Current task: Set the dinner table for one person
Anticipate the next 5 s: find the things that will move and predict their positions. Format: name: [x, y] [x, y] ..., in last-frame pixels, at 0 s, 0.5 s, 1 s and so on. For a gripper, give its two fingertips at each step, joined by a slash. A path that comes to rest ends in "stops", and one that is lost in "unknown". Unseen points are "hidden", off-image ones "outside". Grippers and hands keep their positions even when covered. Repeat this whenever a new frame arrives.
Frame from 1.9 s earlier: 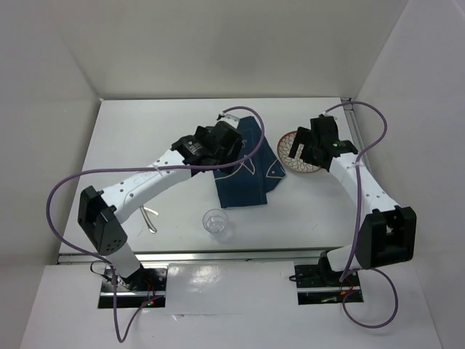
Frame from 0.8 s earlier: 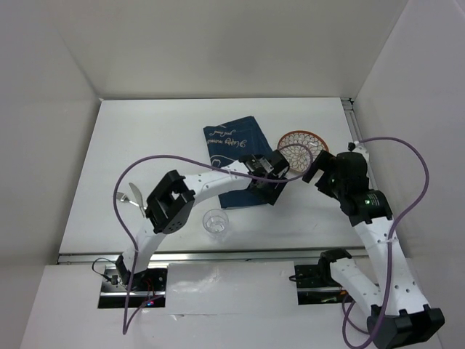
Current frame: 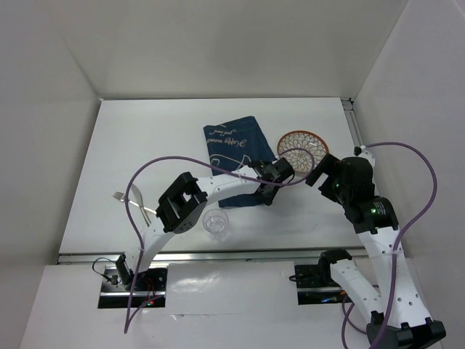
navy blue placemat: [243, 161] [243, 161] [234, 153] [228, 156] [215, 154] [200, 137] [211, 128] [216, 152] [217, 161] stops
robot's left gripper: [259, 200]/[265, 203] [261, 192]/[261, 192] [195, 134]/[195, 134] [188, 152]/[188, 152] [174, 153]/[174, 153] [156, 129]/[156, 129] [147, 132]/[147, 132] [142, 178]/[156, 164] [165, 158]/[165, 158] [173, 181]/[173, 181] [175, 185]/[175, 185]
robot's right gripper: [308, 175]/[331, 189] [307, 174]/[330, 188] [280, 188]/[299, 201] [265, 191]/[277, 204] [262, 183]/[268, 190] [260, 136]/[260, 136] [260, 145]/[260, 145] [260, 178]/[276, 190] [274, 163]/[276, 164] [260, 177]/[260, 177] [262, 187]/[262, 187]

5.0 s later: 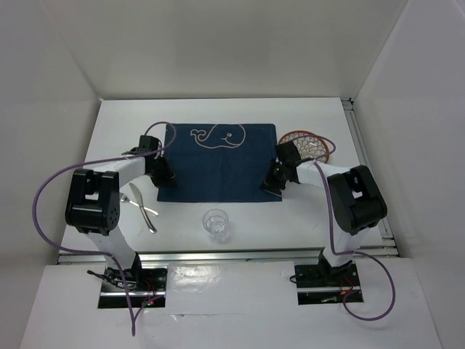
patterned plate with brown rim: [303, 151] [303, 151] [303, 151] [303, 151] [301, 150] [286, 138] [249, 136] [220, 153] [216, 159] stops
robot's left gripper: [175, 185]/[175, 185] [171, 195]/[171, 195] [158, 166]/[164, 163] [157, 169]/[164, 166] [157, 171]/[164, 168] [157, 171]/[164, 169] [150, 172]/[159, 168] [139, 188]/[149, 182] [137, 188]/[149, 180] stops
robot's right gripper: [262, 187]/[262, 187] [264, 190]/[264, 190] [268, 156]/[287, 164] [305, 167]/[316, 184] [305, 168]/[309, 175] [312, 163]/[313, 164] [262, 147]/[263, 148] [237, 162]/[239, 163] [232, 170]/[234, 171] [227, 161]/[242, 169] [227, 177]/[247, 175]

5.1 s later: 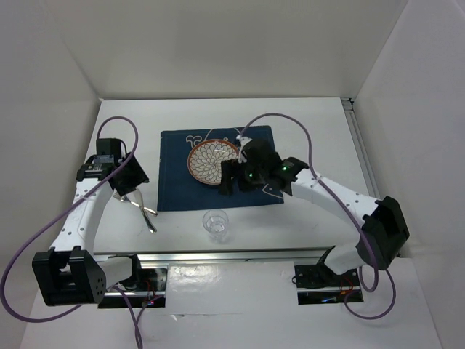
clear drinking glass: [216, 223] [216, 223] [217, 211] [242, 134] [259, 133] stops
silver table knife: [142, 208] [142, 208] [142, 208] [142, 208] [142, 208] [142, 208] [142, 208] [143, 208] [144, 204] [144, 192] [184, 180]
robot's left gripper: [135, 188]/[147, 180] [134, 188]/[146, 180] [134, 188]/[146, 180] [136, 187]/[148, 179] [137, 194]/[149, 186] [135, 195]/[149, 186] [137, 207]/[145, 199] [142, 216]/[149, 208] [145, 213]/[147, 211] [144, 202]/[146, 200] [179, 185]/[182, 183]
robot's right gripper: [219, 191]/[240, 186] [221, 215]/[228, 212] [225, 202]/[226, 201] [256, 127]/[258, 127] [273, 130]/[275, 131] [267, 130]/[275, 131] [264, 111]/[287, 115] [271, 130]/[294, 134] [269, 144]/[292, 149] [268, 145]/[291, 149] [273, 154]/[295, 160]

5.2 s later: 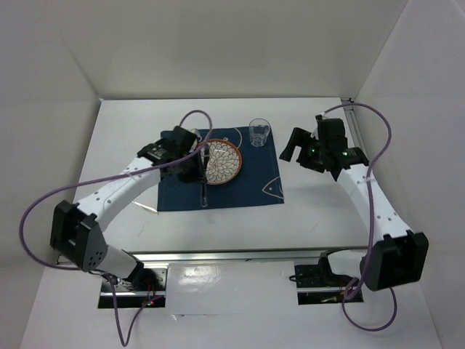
silver table knife: [204, 175] [247, 174] [258, 175] [261, 172] stops
silver fork: [135, 204] [135, 204] [135, 204] [135, 204] [135, 204] [135, 204] [135, 203] [135, 201] [142, 189] [170, 164] [179, 172]
robot's left gripper: [203, 182]/[206, 181] [249, 180]/[252, 179] [256, 181]/[259, 181] [259, 179]/[262, 178] [254, 175]/[265, 172] [161, 176]/[177, 165] [134, 206]/[144, 194] [135, 204]/[139, 200] [126, 184]/[126, 184] [169, 162]/[169, 162] [179, 174]/[179, 174]
robot's right gripper: [281, 156]/[303, 164] [292, 156]/[315, 166] [294, 160]/[318, 169] [294, 166]/[317, 174] [294, 171]/[318, 180] [293, 175]/[316, 183] [289, 178]/[311, 186] stops

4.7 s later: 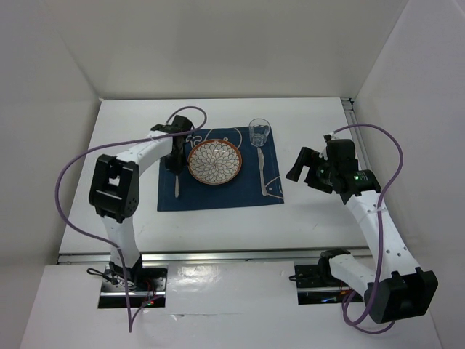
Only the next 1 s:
robot's left gripper: [177, 173]/[177, 173] [179, 172]/[182, 171] [163, 135]/[172, 132]
robot's right gripper: [287, 176]/[310, 184] [288, 176]/[310, 184] [293, 162]/[317, 170]

